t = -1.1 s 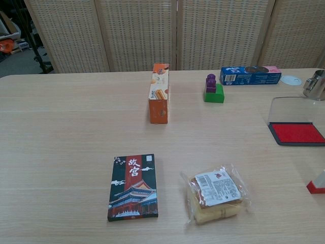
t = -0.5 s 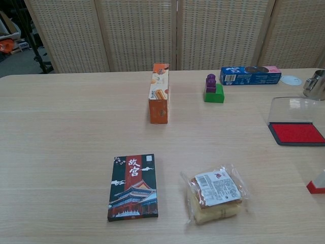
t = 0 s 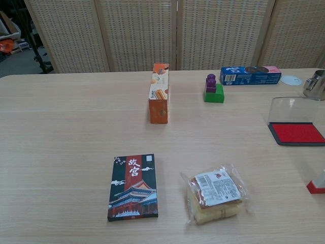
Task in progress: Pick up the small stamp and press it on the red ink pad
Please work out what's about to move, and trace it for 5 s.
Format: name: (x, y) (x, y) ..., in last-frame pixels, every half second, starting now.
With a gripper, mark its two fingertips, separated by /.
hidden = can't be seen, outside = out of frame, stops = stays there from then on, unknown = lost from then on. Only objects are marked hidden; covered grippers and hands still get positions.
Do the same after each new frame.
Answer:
small white stamp with red base: (322, 182) (322, 182) (322, 182) (322, 182) (322, 182) (322, 182) (320, 178) (312, 127) (313, 119) (310, 121) (304, 124)
gripper: outside (324, 147)/(324, 170) (324, 154)/(324, 180) (323, 162)/(324, 186) (322, 168)/(324, 187) (324, 170)/(324, 181) (324, 167)/(324, 176) (315, 114)/(323, 123) (316, 106)/(323, 114) (311, 110)/(317, 117) (305, 113)/(310, 120)

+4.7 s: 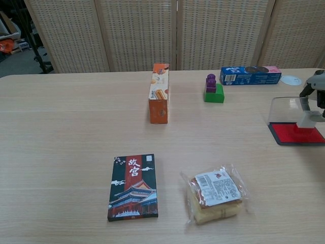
small white stamp with red base: (306, 123) (303, 125) (301, 127) (302, 127) (306, 121) (322, 113) hidden hidden hidden hidden (324, 158)
gripper: (307, 111)/(312, 118) (303, 114)/(308, 121) (300, 116)/(306, 124) (301, 117)/(306, 125) (306, 110)/(310, 118) (324, 101)/(324, 109) outside outside outside outside outside

